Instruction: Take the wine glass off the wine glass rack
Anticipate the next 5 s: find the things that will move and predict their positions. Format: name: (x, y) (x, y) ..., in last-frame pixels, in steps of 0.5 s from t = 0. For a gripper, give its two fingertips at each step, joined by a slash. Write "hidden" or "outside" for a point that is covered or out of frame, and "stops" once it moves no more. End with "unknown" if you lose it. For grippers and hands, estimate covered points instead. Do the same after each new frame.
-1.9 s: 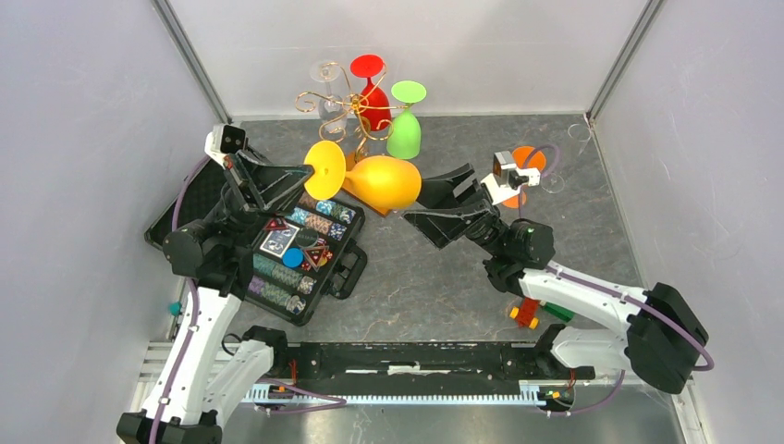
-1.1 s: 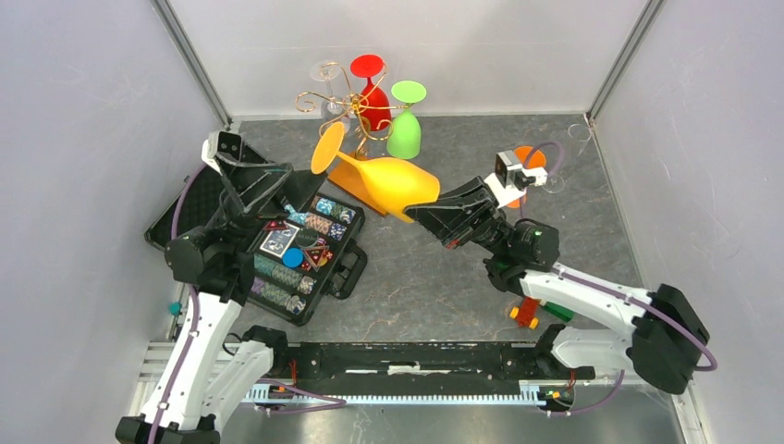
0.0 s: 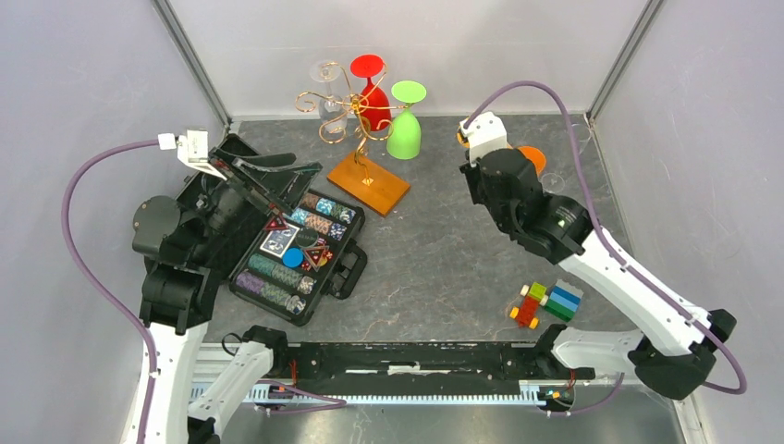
yellow plastic wine glass: (481, 150) (482, 163) (482, 172) (486, 178) (483, 179) (479, 174) stops
robot's left gripper: (296, 153)/(319, 160) (305, 176)/(329, 188) (312, 185)/(335, 197) (316, 186)/(340, 197) (317, 185)/(341, 196) (318, 184)/(342, 194) (306, 175)/(333, 181) (296, 171)/(326, 174) stops
robot's right gripper: (478, 166)/(478, 166) (475, 165)/(475, 165) (471, 175)/(471, 175) (476, 186)/(476, 186) (476, 186)/(482, 182) (466, 161)/(481, 153) (451, 123)/(473, 123) (431, 101)/(437, 111) (423, 81)/(426, 89) (427, 84)/(431, 95) (418, 77)/(422, 86)

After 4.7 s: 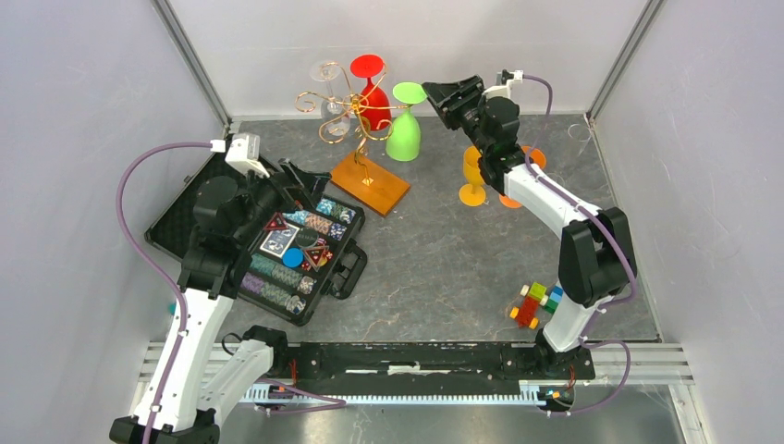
green plastic wine glass: (405, 124) (405, 120) (404, 118) (406, 112) (402, 114) (392, 109) (409, 88) (440, 103) (461, 137) (463, 164) (465, 189)
robot's left gripper: (297, 174)/(327, 173) (295, 174)/(326, 172) (294, 173)/(325, 172) (294, 173)/(325, 172) (294, 173)/(325, 172) (294, 174)/(325, 173) (297, 176)/(327, 175) (316, 178)/(343, 182) (367, 173)/(380, 175) (407, 181)/(410, 172) (425, 182)/(420, 173)
robot's right gripper: (426, 84)/(431, 95) (416, 78)/(420, 86) (416, 86)/(416, 86) (424, 85)/(424, 85) (416, 90)/(416, 90) (405, 81)/(405, 81) (423, 61)/(423, 61) (455, 77)/(455, 77) (482, 128)/(482, 128) (515, 176)/(515, 176) (512, 182)/(512, 182)

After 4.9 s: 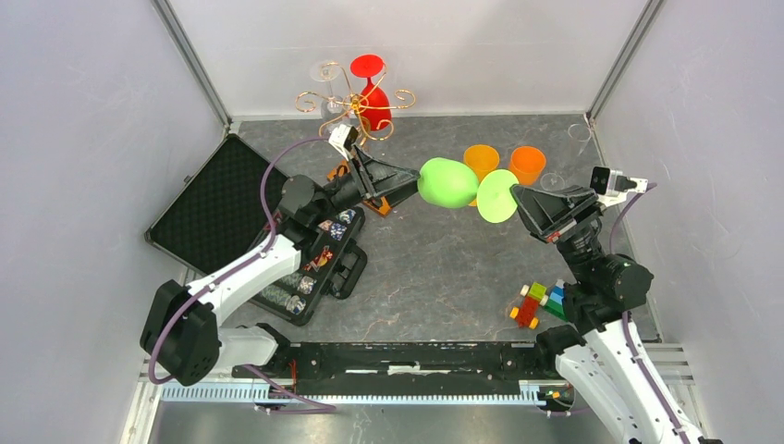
green plastic wine glass: (466, 188) (459, 195) (456, 200) (453, 197) (428, 193) (427, 212) (461, 221) (463, 222) stops
robot's left gripper: (425, 181)/(419, 172) (429, 187)/(425, 184) (426, 197)/(423, 196) (426, 197)/(426, 197) (417, 195)/(417, 195) (427, 217)/(427, 217) (474, 227)/(474, 227) (475, 228)/(475, 228) (480, 224)/(485, 228) (476, 187)/(497, 201) (345, 110)/(380, 113)
robot's right gripper: (511, 182)/(511, 182) (514, 191)/(514, 191) (513, 189)/(513, 189) (510, 187)/(504, 188) (502, 181)/(506, 190) (533, 185)/(558, 195) (568, 204)/(600, 216) (576, 209)/(609, 222) (576, 209)/(609, 223) (569, 208)/(602, 221) (552, 206)/(585, 216)

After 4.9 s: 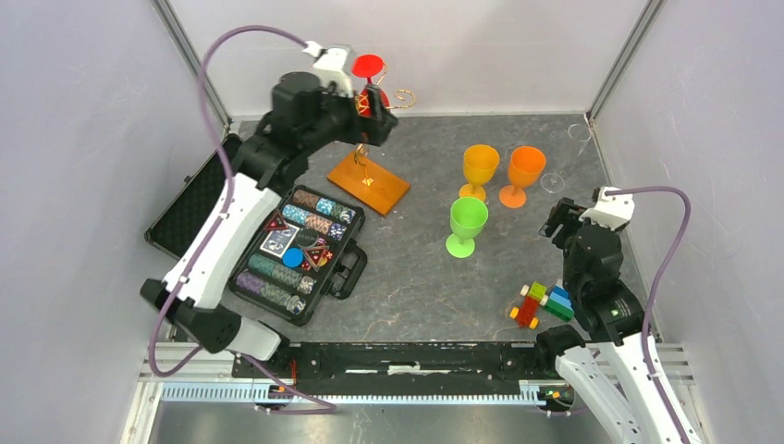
clear wine glass: hidden hidden (331, 102) (331, 102) (336, 99) (338, 97) (337, 97) (333, 96) (323, 92) (324, 90) (328, 82)
robot's left gripper: (362, 114)/(397, 120) (287, 83)/(317, 72) (300, 76)/(317, 63) (313, 70)/(318, 63) (320, 67)/(321, 65) (322, 64)/(322, 64) (320, 68)/(322, 64) (319, 68)/(320, 67) (316, 67)/(317, 67) (318, 63)/(318, 63) (318, 52)/(318, 52)
robot's right gripper: (555, 207)/(587, 217) (541, 204)/(572, 212) (540, 202)/(565, 209) (534, 203)/(558, 209) stops

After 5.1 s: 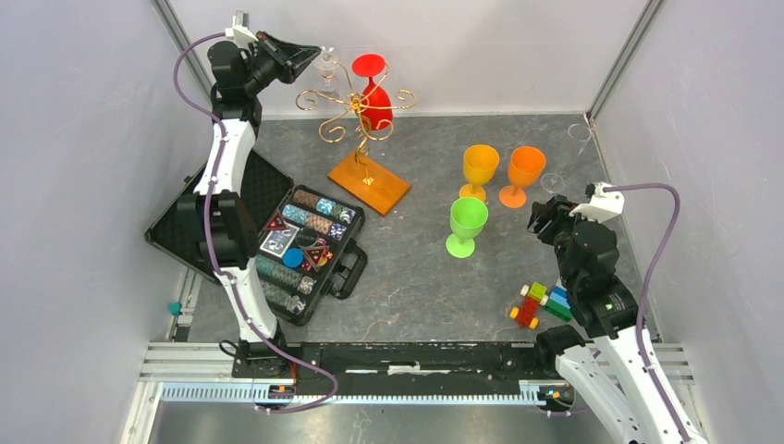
clear wine glass: (328, 78) (342, 77) (342, 81) (305, 85) (281, 107) (284, 146) (322, 192) (355, 217) (365, 221) (364, 225) (413, 203)
robot's left gripper: (319, 49)/(319, 49) (337, 47)/(337, 47) (333, 50)/(333, 50) (296, 53)/(296, 53) (260, 69)/(260, 69) (266, 116)/(266, 116) (311, 164)/(311, 164) (355, 192)/(355, 192) (358, 192)/(358, 192) (358, 189)/(358, 188) (356, 193)/(355, 184)
robot's right gripper: (536, 202)/(559, 209) (536, 203)/(559, 209) (536, 202)/(559, 209) (533, 201)/(562, 210) (506, 197)/(541, 197) (465, 203)/(489, 179) (409, 238)/(423, 203) (372, 235)/(389, 200) (363, 217)/(369, 204) (359, 209)/(359, 209) (422, 183)/(422, 183)

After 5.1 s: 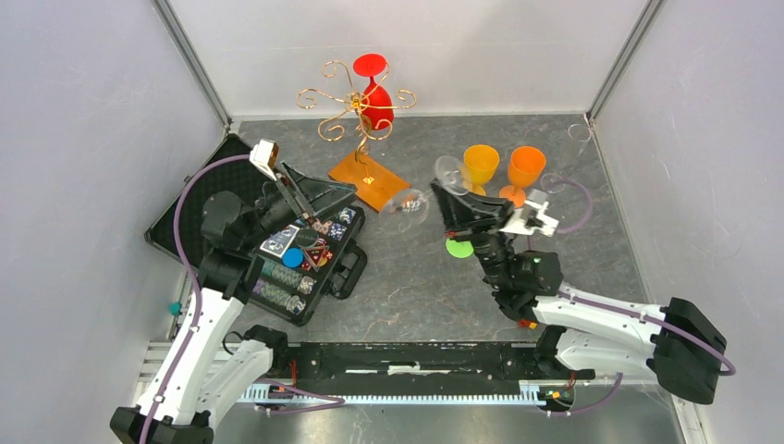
clear wine glass: (420, 200) (422, 190) (421, 188) (423, 187) stops
robot's left gripper: (356, 194)/(355, 185) (375, 205)/(375, 198) (367, 198)/(370, 192) (383, 196)/(384, 190) (390, 191)/(387, 187) (393, 190)/(390, 184) (394, 193)/(392, 189) (394, 193)/(393, 190) (394, 190)/(394, 190) (394, 193)/(394, 189) (393, 184)/(394, 183)
robot's right gripper: (434, 179)/(434, 179) (438, 167)/(438, 167) (447, 162)/(447, 162) (450, 161)/(450, 161) (453, 159)/(453, 159) (451, 165)/(451, 165) (451, 167)/(451, 167) (452, 168)/(452, 168) (453, 168)/(453, 168) (453, 168)/(453, 168) (470, 165)/(470, 165)

